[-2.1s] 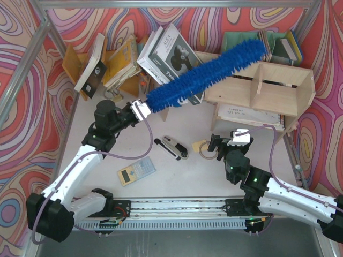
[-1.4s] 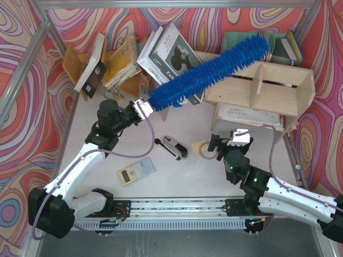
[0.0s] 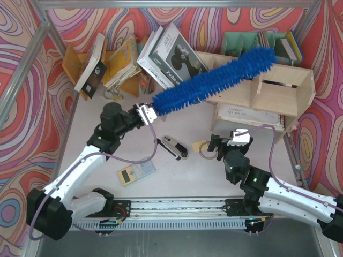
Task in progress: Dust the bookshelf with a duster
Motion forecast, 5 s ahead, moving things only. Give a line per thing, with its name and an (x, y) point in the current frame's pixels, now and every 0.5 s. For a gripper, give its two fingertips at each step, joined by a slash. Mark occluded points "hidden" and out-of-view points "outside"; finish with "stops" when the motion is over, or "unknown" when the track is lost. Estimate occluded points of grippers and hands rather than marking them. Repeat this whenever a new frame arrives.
blue fluffy duster: (206, 84) (203, 86) (194, 74) (198, 77) (206, 84) (198, 73) (205, 81) (198, 75) (180, 49) (154, 38) (122, 40)
robot's left gripper: (151, 105)/(154, 110) (155, 111)/(158, 116) (137, 98)/(140, 103) (151, 105)/(154, 110) (155, 108)/(158, 113) (146, 101)/(150, 106) (158, 111)/(161, 115) (147, 103)/(151, 107) (129, 86)/(133, 91) (117, 74)/(123, 79) (112, 87)/(118, 88)

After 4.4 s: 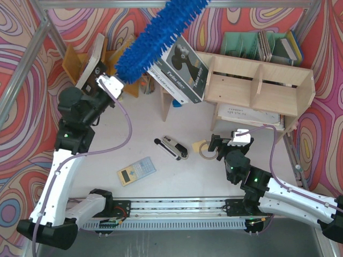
blue fluffy duster: (160, 39) (124, 37) (114, 57) (123, 83) (136, 106) (142, 113) (138, 106) (142, 109) (148, 117) (148, 115) (148, 113)
robot's left gripper: (119, 76)/(125, 81) (112, 82)/(119, 83) (108, 110)/(114, 110) (116, 135)/(121, 135) (127, 149)/(132, 149) (132, 155)/(137, 155) (130, 147)/(135, 147) (134, 149)/(139, 149) (138, 156)/(142, 155) (136, 144)/(141, 144) (139, 150)/(143, 149)

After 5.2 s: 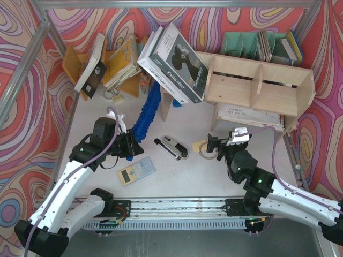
blue fluffy duster: (148, 112) (149, 115) (151, 117) (143, 98) (138, 90) (146, 111) (153, 120) (146, 111) (148, 114) (146, 112) (146, 111)
robot's left gripper: (140, 151)/(144, 151) (142, 153)/(146, 153) (143, 154)/(147, 153) (143, 156)/(147, 155) (134, 137)/(138, 137) (140, 150)/(145, 150) (145, 158)/(149, 157) (141, 151)/(145, 151) (142, 150)/(146, 149) (141, 157)/(146, 156) (139, 147)/(143, 147)
robot's right gripper: (211, 134)/(231, 132) (217, 132)/(237, 133) (219, 134)/(239, 134) (217, 133)/(238, 133) stops

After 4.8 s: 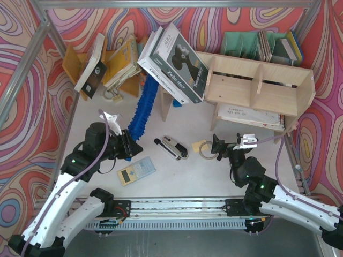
blue fluffy duster: (144, 108) (148, 114) (150, 117) (146, 112) (148, 117) (148, 113) (141, 104) (132, 94) (123, 83) (109, 71) (93, 59)
robot's left gripper: (139, 149)/(143, 149) (141, 154)/(146, 153) (143, 159)/(147, 158) (140, 148)/(144, 148) (143, 159)/(147, 158) (144, 158)/(148, 157) (141, 148)/(145, 147) (143, 161)/(147, 160) (131, 141)/(136, 140) (112, 133)/(118, 132) (100, 120)/(106, 119)

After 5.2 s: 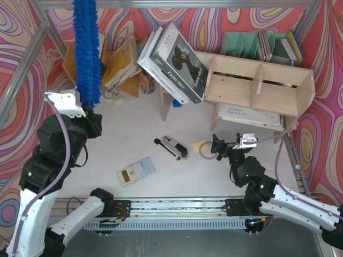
blue fluffy duster: (87, 55) (126, 55) (165, 55) (198, 55) (209, 64) (217, 72) (228, 77) (239, 81) (245, 85) (224, 79) (224, 82)
robot's left gripper: (95, 115)/(101, 115) (88, 108)/(95, 108) (113, 106)/(120, 107) (175, 105)/(182, 108) (194, 115)/(200, 118) (186, 125)/(192, 128) (190, 128)/(196, 131) (209, 138)/(214, 142) (198, 127)/(203, 131) (177, 119)/(183, 122) (189, 127)/(194, 131)

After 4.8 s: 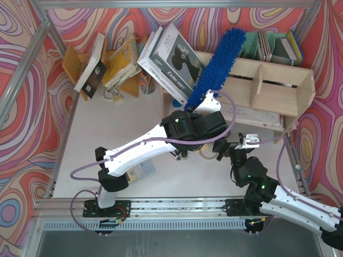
blue fluffy duster: (213, 76) (236, 88) (246, 80) (253, 77) (261, 83) (269, 90) (269, 87) (266, 80) (250, 82) (245, 91) (226, 94)
robot's left gripper: (183, 124)/(188, 128) (196, 132)/(201, 136) (196, 130)/(201, 135) (199, 122)/(204, 127) (210, 123)/(214, 128) (212, 123)/(216, 128) (217, 129)/(220, 134) (207, 125)/(211, 130) (194, 120)/(198, 125) (200, 133)/(205, 138) (179, 143)/(186, 146)
robot's right gripper: (217, 133)/(238, 133) (218, 133)/(238, 133) (218, 133)/(238, 133) (229, 130)/(249, 134) (246, 137)/(264, 148) (244, 138)/(262, 147) (238, 137)/(258, 144) stops

